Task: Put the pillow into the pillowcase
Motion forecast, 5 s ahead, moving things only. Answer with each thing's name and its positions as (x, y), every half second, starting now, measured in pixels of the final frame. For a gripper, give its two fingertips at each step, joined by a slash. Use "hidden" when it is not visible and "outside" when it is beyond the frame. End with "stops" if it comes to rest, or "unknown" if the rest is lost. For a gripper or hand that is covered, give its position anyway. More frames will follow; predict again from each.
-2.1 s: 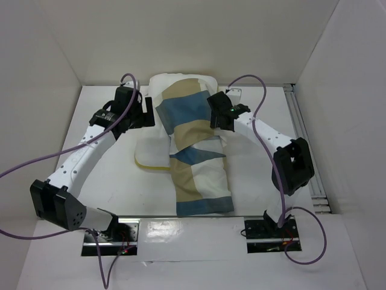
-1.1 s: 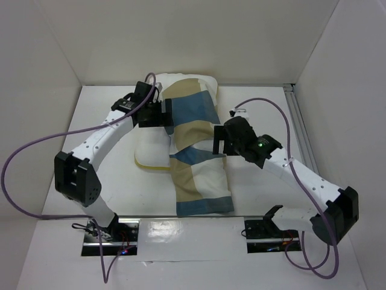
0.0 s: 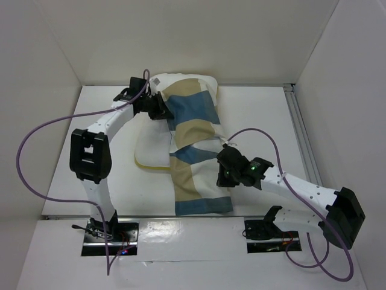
white pillow with yellow edge: (179, 123) (179, 123) (179, 123) (179, 123) (179, 123) (179, 123) (191, 121) (217, 124) stops
blue, tan and white pillowcase: (195, 147) (186, 141) (180, 137) (153, 119) (129, 109) (135, 135) (144, 137) (158, 144) (159, 144) (158, 143) (136, 122)
robot's left gripper: (173, 117)/(173, 117) (163, 84)/(163, 84) (161, 84)/(161, 84) (118, 68)/(118, 68) (86, 91)/(86, 91) (91, 106)/(91, 106) (92, 106)/(92, 106) (101, 107)/(101, 107) (102, 107)/(102, 107) (101, 107)/(101, 107) (88, 62)/(88, 62)
robot's right gripper: (218, 183)/(218, 183) (199, 147)/(217, 147) (197, 189)/(202, 188) (201, 88)/(201, 88) (174, 111)/(192, 105) (204, 153)/(222, 155) (240, 135)/(241, 135) (203, 133)/(222, 134) (204, 152)/(225, 153) (220, 160)/(220, 160) (223, 60)/(223, 60)

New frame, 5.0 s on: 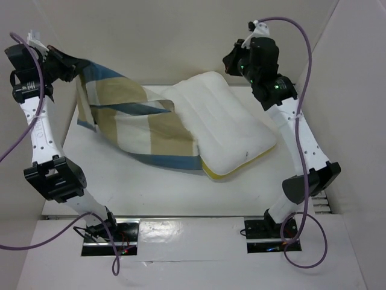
white pillow with yellow edge: (217, 124) (217, 124) (217, 124) (217, 124) (217, 124) (217, 124) (217, 124) (217, 124) (217, 124) (217, 124) (227, 124)
blue, tan and white pillowcase: (136, 122) (110, 118) (111, 119) (120, 112) (143, 114) (168, 131) (172, 138) (176, 138) (180, 138) (170, 136) (156, 137)
robot's left gripper: (88, 62)/(88, 62) (96, 75)/(96, 75) (97, 75)/(97, 75) (96, 75)/(96, 75) (90, 68)/(90, 68) (109, 127)/(117, 115) (130, 122)/(145, 116) (153, 130)/(168, 129) (162, 142)/(162, 142) (135, 130)/(135, 130) (112, 127)/(112, 127)
robot's right gripper: (223, 60)/(223, 60) (181, 155)/(197, 151) (152, 157)/(166, 156) (159, 145)/(159, 145) (213, 69)/(213, 69) (226, 88)/(241, 93) (225, 118)/(246, 121) (208, 164)/(228, 161) (210, 165)/(226, 163) (216, 164)/(220, 164) (249, 158)/(249, 158)

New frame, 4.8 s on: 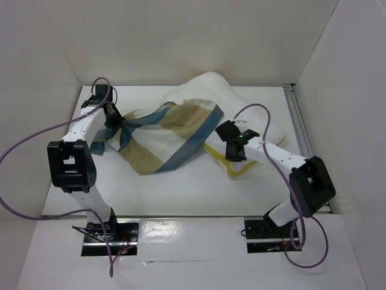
white pillow with yellow edge: (224, 123) (233, 127) (235, 127) (235, 125) (238, 109) (226, 151) (231, 151) (232, 147) (230, 135) (229, 134) (229, 150)
blue, tan and white pillowcase: (159, 135) (152, 140) (148, 142) (147, 143) (147, 143) (147, 143) (140, 143) stops
robot's left gripper: (120, 127)/(120, 127) (114, 129)/(114, 129) (110, 128)/(110, 128) (109, 127)/(109, 127) (111, 127)/(111, 127) (113, 117)/(127, 108) (152, 116)/(166, 112) (170, 134)/(180, 133) (182, 127)/(182, 127) (176, 138)/(177, 138) (129, 153)/(141, 147)
robot's right gripper: (235, 159)/(235, 159) (225, 141)/(247, 143) (207, 140)/(226, 135) (216, 146)/(228, 142) (242, 105)/(242, 105) (216, 157)/(227, 154) (204, 149)/(224, 144) (206, 154)/(227, 150) (223, 155)/(223, 155) (233, 143)/(233, 143) (207, 139)/(228, 137)

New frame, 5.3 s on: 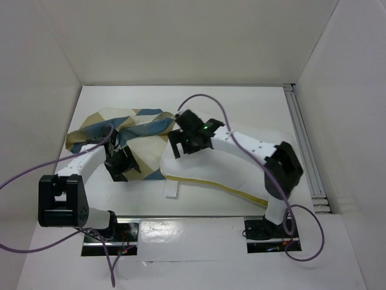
white pillow with yellow edge: (229, 158) (238, 152) (243, 148) (245, 147) (247, 146) (249, 145) (235, 154) (223, 164) (218, 159) (210, 155) (208, 149)
blue, tan and white pillowcase: (136, 142) (138, 138) (141, 140) (145, 145) (150, 151) (151, 152) (157, 149) (164, 145) (163, 144) (162, 142) (160, 138)
robot's left gripper: (127, 179)/(140, 171) (137, 175)/(137, 175) (156, 162)/(156, 162) (150, 145)/(158, 144) (141, 145)/(156, 144) (144, 140)/(151, 140) (146, 131)/(146, 131) (145, 126)/(145, 126) (149, 132)/(149, 132) (149, 130)/(149, 130) (151, 138)/(151, 138)
robot's right gripper: (176, 155)/(195, 149) (187, 153)/(187, 153) (214, 120)/(214, 120) (217, 125)/(217, 125) (218, 128)/(218, 128) (216, 129)/(216, 129) (210, 123)/(210, 123) (185, 170)/(185, 170) (178, 156)/(178, 156) (168, 154)/(168, 154) (166, 137)/(166, 137)

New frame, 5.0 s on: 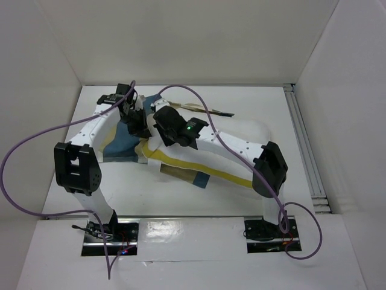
white pillow with yellow edge: (208, 149) (210, 147) (208, 137) (206, 128) (204, 123) (204, 118) (202, 117) (200, 120) (198, 123) (199, 122) (201, 131)
blue, tan and white pillowcase: (160, 138) (160, 136) (153, 137) (148, 137) (148, 134) (151, 133) (149, 131) (148, 132) (148, 133) (149, 132) (157, 128)
robot's left gripper: (151, 138)/(151, 138) (146, 131)/(160, 127) (151, 149)/(151, 149) (144, 165)/(153, 157) (145, 162)/(156, 154) (153, 152)/(153, 152) (153, 142)/(153, 142) (150, 148)/(155, 146) (143, 140)/(157, 135) (144, 145)/(157, 140) (150, 136)/(150, 136)
robot's right gripper: (166, 137)/(166, 137) (170, 130)/(170, 130) (168, 139)/(168, 139) (173, 129)/(173, 129) (172, 128)/(172, 128) (170, 119)/(170, 119) (165, 128)/(165, 128) (168, 127)/(183, 124) (202, 136)/(222, 135) (235, 117)/(253, 122) (237, 142)/(237, 142)

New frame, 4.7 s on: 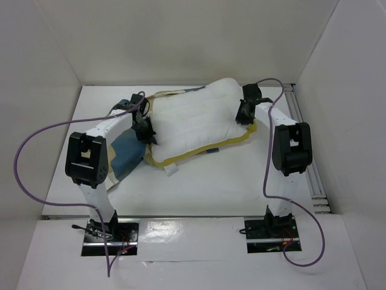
white pillow with yellow edge: (199, 122) (201, 135) (202, 138) (202, 138) (203, 141) (207, 153) (208, 160) (207, 161) (211, 159) (217, 156) (217, 156)
blue, tan and white pillowcase: (150, 132) (161, 125) (162, 123) (160, 123) (160, 123) (166, 126) (172, 128) (172, 128) (176, 127) (181, 125) (180, 126)
robot's left gripper: (155, 144)/(155, 144) (149, 131)/(149, 131) (133, 120)/(143, 114) (139, 156)/(151, 147) (150, 151)/(156, 146) (150, 145)/(150, 145) (146, 149)/(161, 141) (121, 143)/(132, 134) (131, 150)/(137, 145) (143, 146)/(149, 140) (148, 140)/(153, 132)
robot's right gripper: (240, 123)/(240, 124) (229, 152)/(238, 154) (208, 125)/(230, 125) (200, 106)/(218, 103) (211, 111)/(212, 111) (219, 123)/(219, 123) (206, 112)/(225, 110) (156, 142)/(173, 130) (162, 142)/(162, 142) (177, 133)/(177, 133) (175, 136)/(175, 136)

